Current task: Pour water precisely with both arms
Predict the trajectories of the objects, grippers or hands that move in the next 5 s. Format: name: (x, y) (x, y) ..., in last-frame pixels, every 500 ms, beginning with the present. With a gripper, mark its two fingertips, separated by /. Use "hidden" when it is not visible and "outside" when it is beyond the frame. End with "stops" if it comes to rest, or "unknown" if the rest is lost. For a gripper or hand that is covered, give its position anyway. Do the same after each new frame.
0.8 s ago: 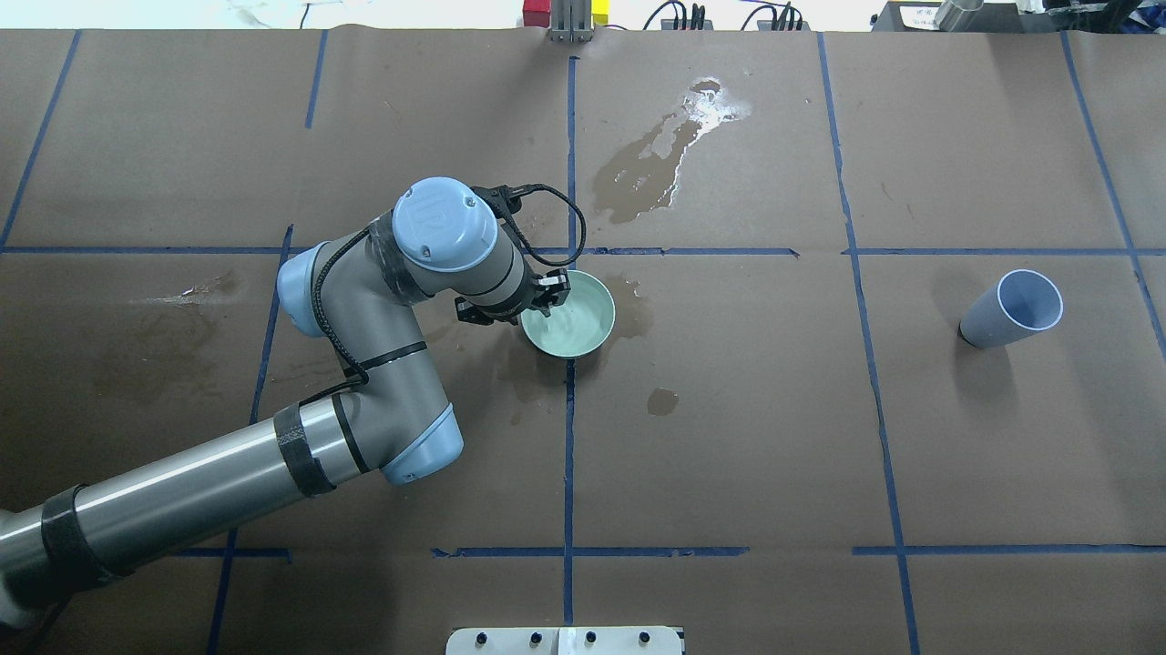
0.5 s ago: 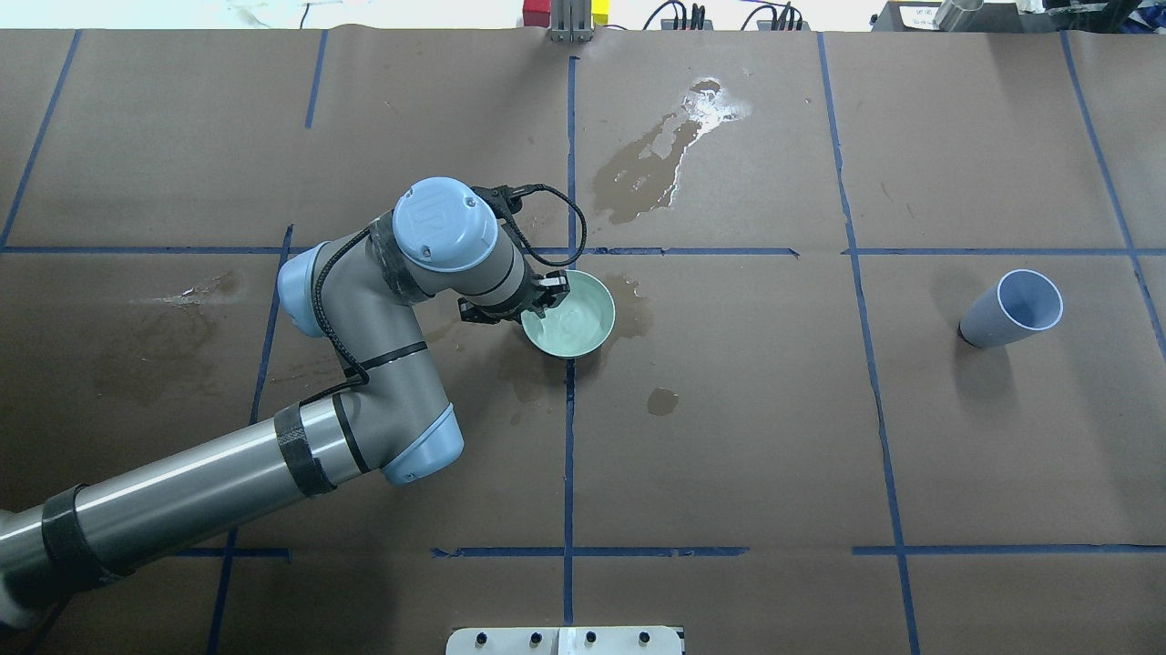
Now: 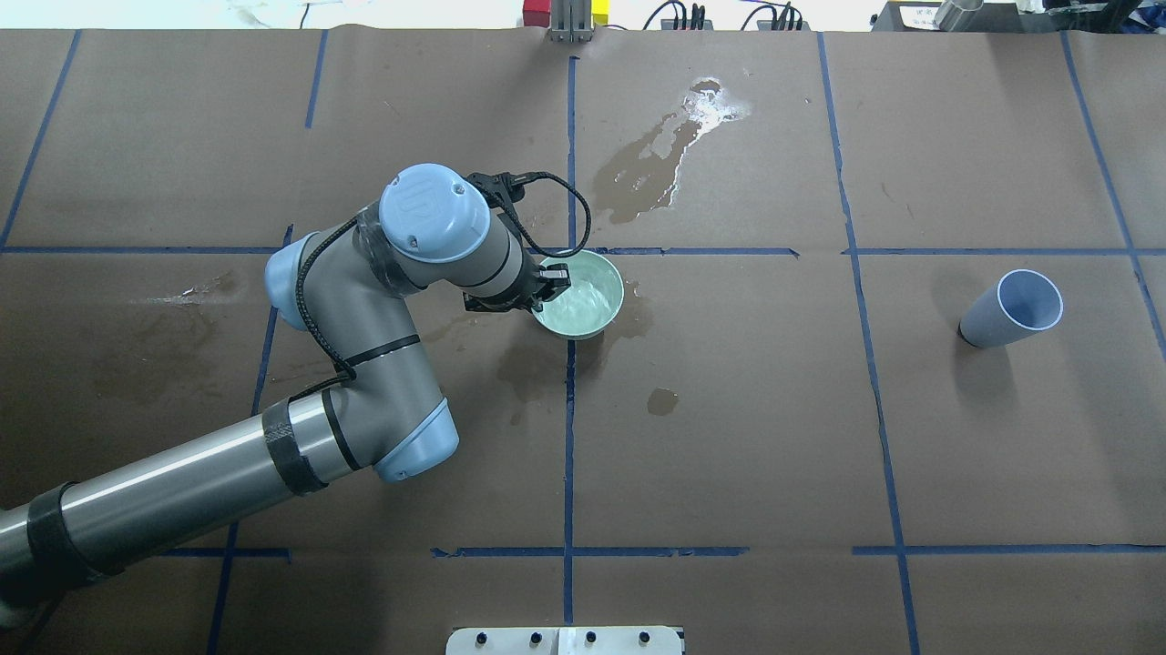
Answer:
light green bowl: (578, 295) (527, 258) (372, 231) (216, 204) (119, 222) (52, 265) (65, 278) (97, 308) (105, 317) (112, 325) (118, 333)
robot's left gripper: (532, 305)/(534, 304) (480, 272)/(482, 272) (342, 224)/(344, 223) (145, 196)/(147, 196) (31, 239)/(33, 239) (16, 269)/(18, 269) (52, 296)/(53, 296) (68, 315)/(69, 315) (83, 329)/(85, 329) (68, 325)/(107, 327) (29, 306)/(81, 314)

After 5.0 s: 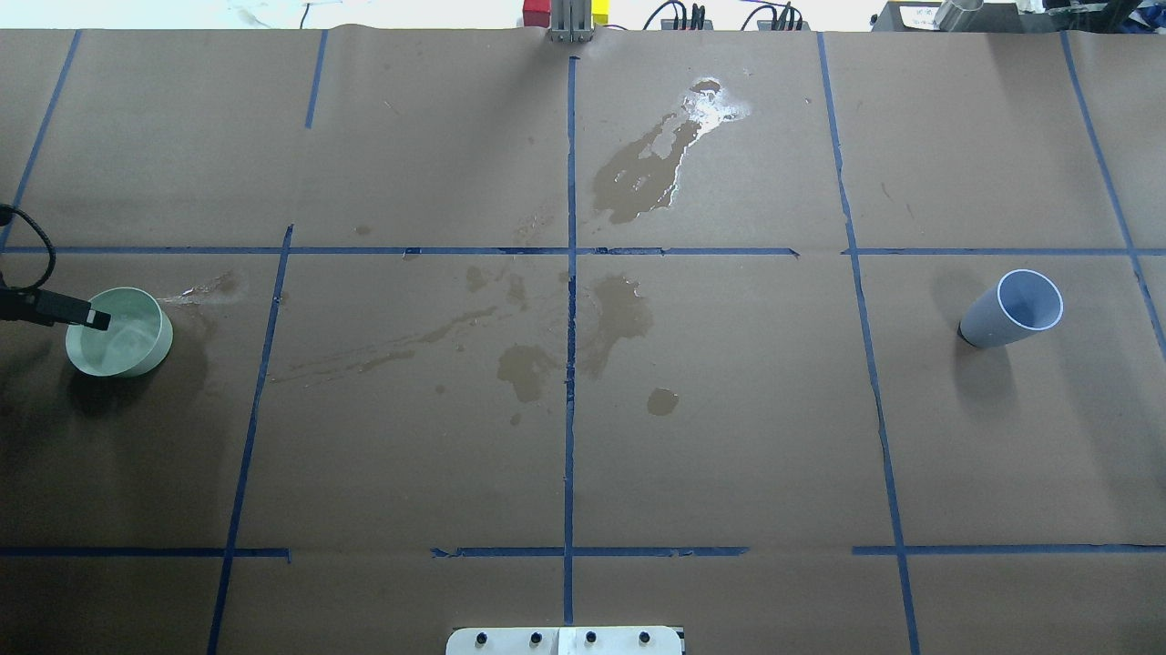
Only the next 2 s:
robot's left gripper: (25, 304)/(77, 312) outside outside outside outside

